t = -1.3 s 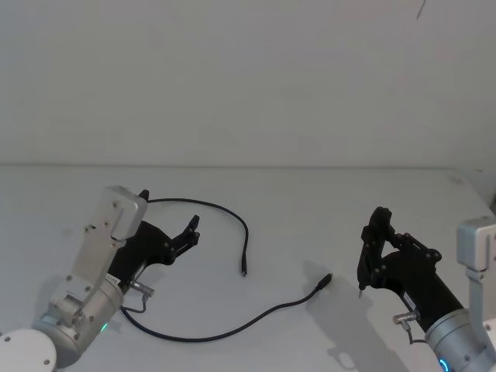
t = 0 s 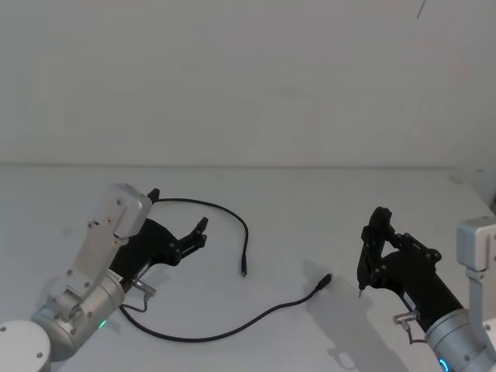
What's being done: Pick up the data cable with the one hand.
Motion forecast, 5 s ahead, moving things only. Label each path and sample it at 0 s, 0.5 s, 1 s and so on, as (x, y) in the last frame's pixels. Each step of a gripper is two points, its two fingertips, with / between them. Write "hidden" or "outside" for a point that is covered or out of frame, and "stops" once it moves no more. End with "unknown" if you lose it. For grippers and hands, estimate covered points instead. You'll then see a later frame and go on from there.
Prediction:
black data cable: (186, 267) (186, 267) (186, 267) (186, 267) (186, 267) (186, 267) (187, 265) (190, 266) (182, 264) (173, 263) (170, 264)
black test pen: (371, 248) (371, 248) (371, 248) (371, 248) (371, 248) (371, 248) (371, 246) (371, 245) (371, 245) (366, 239) (353, 225)
robot's left gripper: (159, 192)/(205, 222) (188, 209)/(228, 246) (216, 251)/(246, 296) (233, 273)/(260, 318) (244, 284)/(271, 326) (253, 300)/(278, 341) (269, 305)/(285, 328) (279, 315)/(282, 320) (268, 306)/(270, 308) (247, 301)/(249, 303) (240, 300)/(242, 303)
robot's right gripper: (368, 227)/(383, 223) (368, 227)/(383, 223) (368, 227)/(383, 223) (368, 227)/(383, 223) (368, 227)/(383, 223) (368, 227)/(383, 223) (368, 227)/(383, 223) (368, 227)/(383, 223) (368, 227)/(383, 223) (368, 227)/(383, 223) (365, 209)/(380, 207)

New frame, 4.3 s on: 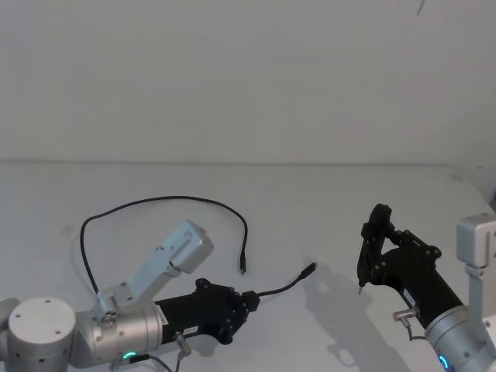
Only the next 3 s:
black data cable: (174, 263) (171, 264) (168, 265) stops
black test pen: (371, 245) (358, 231) (345, 216) (332, 202) (327, 212) (328, 215) (331, 216)
robot's left gripper: (253, 301)/(255, 304) (242, 300)/(244, 303) (238, 300)/(240, 303) stops
robot's right gripper: (368, 227)/(383, 223) (368, 221)/(383, 217) (356, 190)/(370, 188) (335, 179)/(348, 179) (329, 189)/(341, 190) (333, 195)/(345, 195) (334, 194)/(347, 194)

